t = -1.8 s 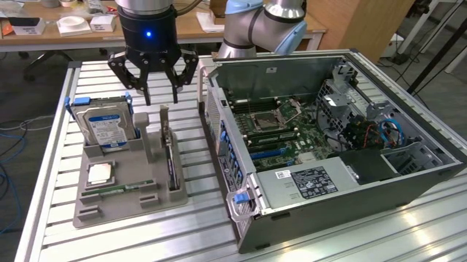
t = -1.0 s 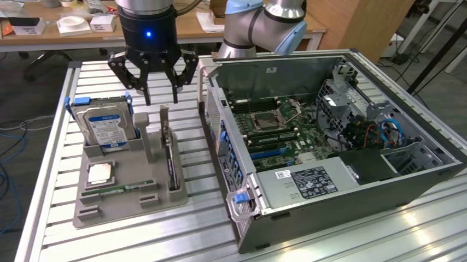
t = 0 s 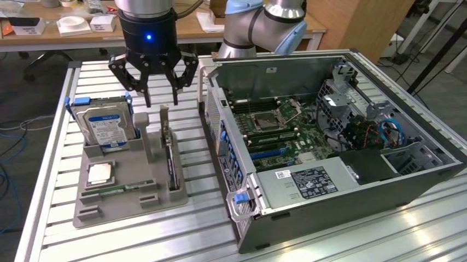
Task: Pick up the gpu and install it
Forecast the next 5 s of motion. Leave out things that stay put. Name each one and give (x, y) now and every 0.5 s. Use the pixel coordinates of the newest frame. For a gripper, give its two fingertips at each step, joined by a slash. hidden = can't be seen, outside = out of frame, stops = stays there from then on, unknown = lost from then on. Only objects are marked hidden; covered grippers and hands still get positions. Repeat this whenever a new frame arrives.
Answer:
gripper: (175, 103)/(150, 105) (175, 104)/(150, 106) (175, 105)/(150, 106) (175, 105)/(151, 107) (175, 106)/(151, 108) (175, 107)/(151, 109) (175, 108)/(151, 110) (175, 110)/(151, 112) (175, 112)/(151, 114) (176, 114)/(151, 116) (176, 117)/(152, 119)

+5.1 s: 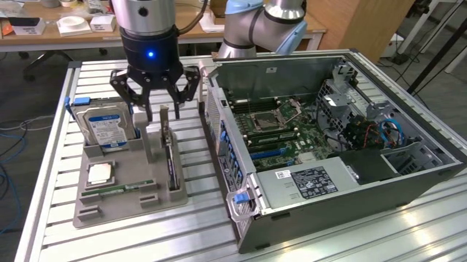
gripper: (176, 117)/(152, 119) (177, 120)/(152, 122) (177, 122)/(152, 124) (177, 123)/(153, 126) (178, 125)/(153, 128) (178, 127)/(153, 129) (178, 129)/(153, 131) (178, 130)/(154, 133) (179, 132)/(154, 135) stops

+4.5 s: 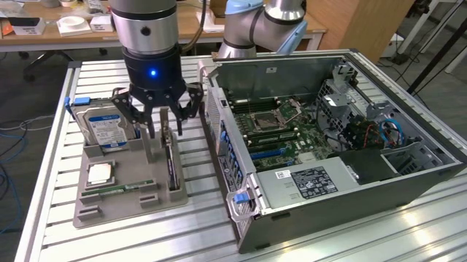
gripper: (179, 134)/(154, 136) (179, 135)/(154, 138) (180, 137)/(155, 140) (180, 139)/(155, 142) (180, 141)/(155, 143) (180, 142)/(155, 145) (180, 143)/(155, 146) (181, 145)/(156, 148) (181, 146)/(156, 149) stops

